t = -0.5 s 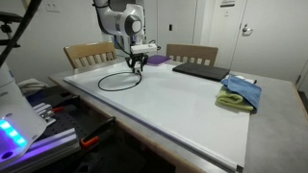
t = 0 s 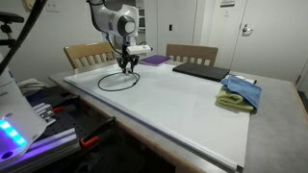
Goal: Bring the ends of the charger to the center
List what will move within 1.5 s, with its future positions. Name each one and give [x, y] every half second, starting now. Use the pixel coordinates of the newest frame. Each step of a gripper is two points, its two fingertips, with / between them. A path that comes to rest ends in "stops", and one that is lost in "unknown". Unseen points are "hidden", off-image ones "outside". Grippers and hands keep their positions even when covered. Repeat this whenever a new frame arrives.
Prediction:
gripper: [131, 71]/[125, 73] [132, 74]/[126, 76] [133, 74]/[125, 77] [141, 68]/[129, 70]

